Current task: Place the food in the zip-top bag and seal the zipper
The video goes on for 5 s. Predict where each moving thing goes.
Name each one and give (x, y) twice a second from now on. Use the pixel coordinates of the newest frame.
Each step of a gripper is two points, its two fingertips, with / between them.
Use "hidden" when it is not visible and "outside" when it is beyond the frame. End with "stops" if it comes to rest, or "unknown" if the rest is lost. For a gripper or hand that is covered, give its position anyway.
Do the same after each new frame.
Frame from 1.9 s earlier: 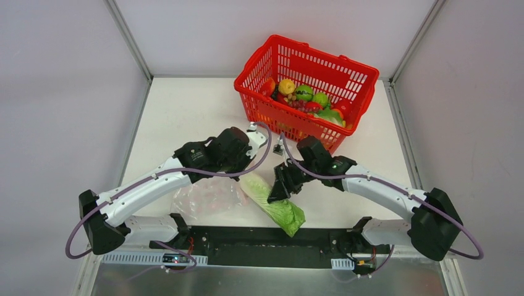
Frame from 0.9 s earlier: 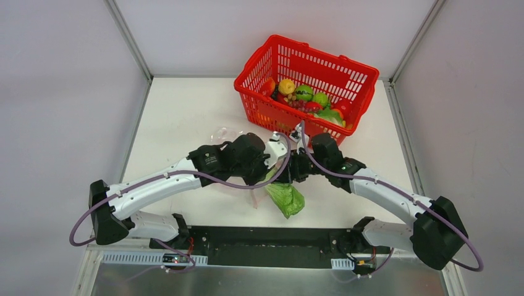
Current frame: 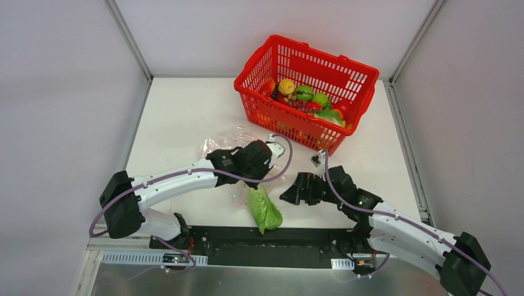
green napa cabbage: (260, 202) (260, 202) (257, 204) (256, 204) (256, 202) (262, 185) (263, 174) (257, 178) (254, 184) (249, 193) (249, 190)
clear zip-top bag: (240, 162) (240, 162) (240, 162) (238, 162) (235, 163) (240, 164) (246, 166) (244, 172) (235, 178) (228, 186) (234, 176)
robot's left gripper: (261, 180)/(262, 180) (257, 179)/(257, 179) (255, 179)/(255, 179) (254, 178)/(255, 179) (253, 178)/(254, 178) (256, 179)/(257, 179) (268, 188)/(268, 188) (270, 188)/(270, 189) (269, 180)/(269, 180) (273, 181)/(274, 181) (267, 174)/(267, 175)
robot's right gripper: (280, 196)/(295, 195) (280, 188)/(296, 189) (257, 212)/(275, 209) (247, 213)/(265, 208) (254, 215)/(265, 212) (268, 199)/(272, 198) (271, 187)/(274, 186) (267, 185)/(274, 183) (267, 193)/(270, 191) (261, 197)/(266, 194) (264, 191)/(276, 183)

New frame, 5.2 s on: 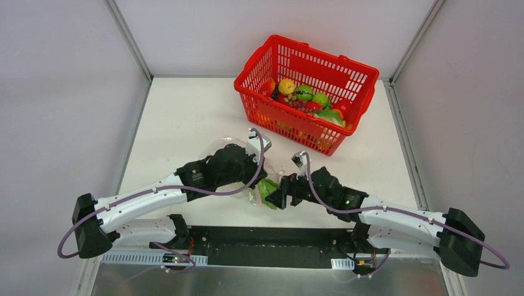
green napa cabbage: (250, 188) (248, 190) (246, 190) (245, 191) (244, 190) (250, 184) (254, 180) (255, 178) (253, 174) (252, 169) (250, 168)
clear zip-top bag: (237, 171) (236, 171) (236, 171) (236, 171) (237, 169) (250, 167) (261, 164) (261, 164) (256, 162) (252, 158) (248, 156)
robot's left gripper: (268, 173)/(268, 173) (266, 176)/(266, 177) (267, 177)/(267, 177) (267, 178)/(267, 178) (266, 178)/(266, 178) (278, 183)/(278, 184) (273, 178)/(274, 178) (266, 175)/(266, 175) (275, 180)/(275, 180) (257, 162)/(257, 162) (255, 164)/(255, 164)
robot's right gripper: (266, 197)/(278, 190) (273, 188)/(288, 184) (263, 194)/(278, 194) (263, 193)/(271, 194) (260, 194)/(260, 194) (260, 189)/(260, 189) (261, 186)/(261, 186) (259, 188)/(259, 188) (255, 183)/(258, 180) (265, 184)/(271, 177) (264, 177)/(270, 177)

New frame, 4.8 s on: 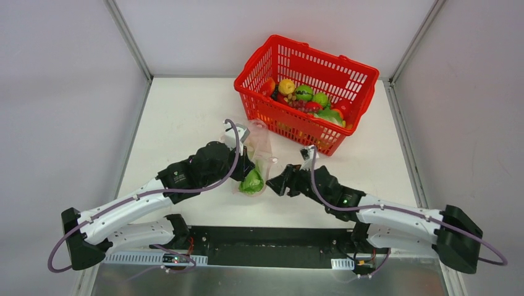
green napa cabbage: (251, 168) (248, 167) (224, 156) (222, 164) (226, 175) (229, 182) stops
clear zip-top bag: (250, 157) (245, 155) (228, 146) (222, 151) (223, 161) (224, 167) stops
robot's left gripper: (255, 164)/(255, 164) (248, 164)/(249, 164) (198, 136)/(199, 136) (192, 135)/(193, 135) (225, 168)/(225, 168) (235, 164)/(236, 164) stops
robot's right gripper: (267, 182)/(278, 180) (264, 173)/(264, 173) (233, 110)/(233, 110) (220, 115)/(220, 115) (252, 161)/(252, 161) (254, 158)/(265, 156) (286, 96)/(306, 98) (319, 90)/(339, 98) (317, 105)/(340, 108) (301, 89)/(320, 94) (284, 121)/(302, 120)

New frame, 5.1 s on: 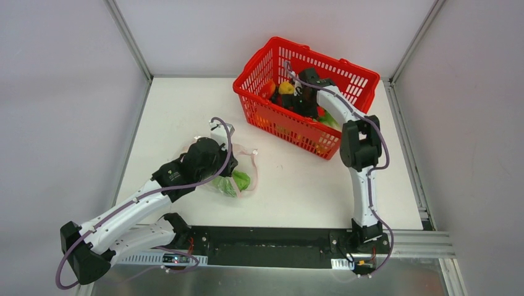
green napa cabbage: (230, 182) (228, 181) (225, 181) (224, 181) (224, 181) (223, 181) (221, 182) (218, 181) (220, 183) (226, 173) (221, 169)
clear zip-top bag: (223, 168) (219, 166) (214, 166) (212, 166) (212, 166) (212, 167) (211, 167) (212, 168) (215, 171) (217, 165) (215, 161)
red plastic produce basket: (305, 97) (294, 131) (296, 128) (296, 126) (296, 125) (296, 125) stops
yellow lemon: (286, 89) (279, 117) (282, 116) (283, 115) (284, 113) (278, 121) (267, 137) (250, 182) (238, 176) (235, 155) (219, 148)
red-orange mango: (267, 90) (258, 117) (259, 116) (260, 114) stops
robot's left gripper: (237, 161)/(238, 161) (233, 159)/(233, 159) (229, 159)/(229, 159) (231, 161)/(231, 161) (230, 160)/(230, 160) (230, 160)/(230, 160) (227, 162)/(228, 162) (223, 159)/(224, 159) (226, 165)/(226, 165) (232, 150)/(233, 150) (219, 141)/(219, 141)
robot's right gripper: (284, 124)/(302, 122) (272, 152)/(292, 149) (273, 106)/(294, 106) (272, 116)/(292, 115) (277, 113)/(290, 115) (279, 97)/(293, 98) (270, 134)/(279, 132) (252, 191)/(262, 186) (235, 181)/(249, 176) (229, 158)/(244, 152) (232, 147)/(250, 136)

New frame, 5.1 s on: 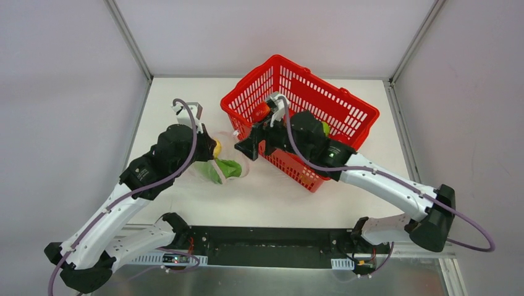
green napa cabbage: (218, 169) (219, 170) (219, 170) (219, 170) (220, 170) (222, 171) (224, 170) (223, 171) (223, 172) (225, 170) (228, 165)
red-orange mango: (261, 111) (262, 111) (262, 110) (264, 113) (270, 113) (276, 109) (269, 117) (256, 143) (244, 163) (237, 157) (226, 149)
robot's left gripper: (215, 140)/(216, 140) (216, 140)/(216, 140) (226, 147)/(226, 147) (227, 146)/(227, 146) (228, 146)/(228, 146) (231, 146)/(231, 146) (232, 147)/(232, 147) (231, 146)/(232, 146) (233, 147)/(233, 147) (233, 146)/(234, 147) (221, 138)/(221, 138)
robot's right gripper: (236, 144)/(252, 133) (265, 110)/(286, 109) (262, 106)/(282, 108) (262, 108)/(277, 110) (268, 108)/(276, 110) (276, 101)/(285, 103) (274, 107)/(281, 108) (251, 145)/(256, 141) (241, 163)/(247, 157) (232, 155)/(239, 148) (220, 144)/(229, 140)

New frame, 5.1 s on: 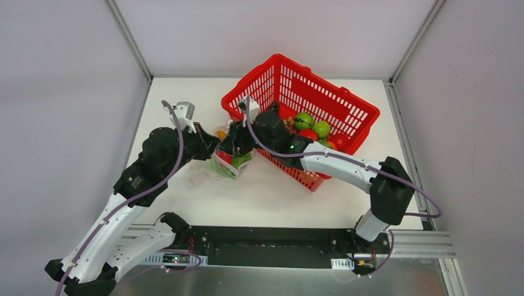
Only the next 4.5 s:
green napa cabbage: (229, 164) (226, 165) (221, 167) (218, 170) stops
long red chili pepper: hidden hidden hidden hidden (281, 126) (281, 127) (282, 130) (286, 131) (292, 131) (296, 128)
robot's right gripper: (219, 146)/(227, 142) (212, 155)/(225, 150) (223, 150)/(232, 144) (256, 115)/(270, 112) (267, 112)/(285, 114) (263, 120)/(282, 119) (271, 126)/(279, 126) (274, 115)/(277, 115) (281, 105)/(284, 105) (283, 94)/(285, 94)

